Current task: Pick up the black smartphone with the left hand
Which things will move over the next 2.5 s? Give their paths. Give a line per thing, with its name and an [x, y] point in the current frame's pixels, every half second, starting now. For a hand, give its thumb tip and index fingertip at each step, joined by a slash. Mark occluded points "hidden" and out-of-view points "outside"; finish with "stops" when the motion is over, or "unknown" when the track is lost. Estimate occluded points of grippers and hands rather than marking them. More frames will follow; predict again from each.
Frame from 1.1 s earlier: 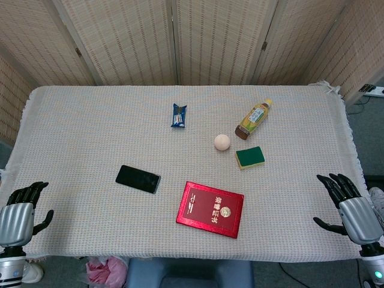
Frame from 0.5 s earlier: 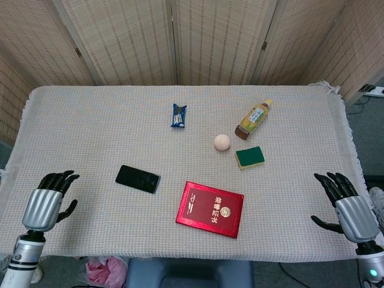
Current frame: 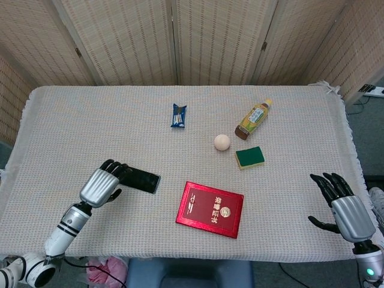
left robot hand: [120, 190]/[131, 170] [132, 189]/[144, 170] [132, 191]/[143, 171] [134, 190]/[143, 170] [134, 188]/[143, 170] [136, 185]/[141, 168]
right robot hand: [308, 217]/[310, 175] [311, 217]/[313, 174] [312, 217]/[315, 175] [314, 218]/[318, 175] [316, 219]/[321, 176] [319, 220]/[325, 177]

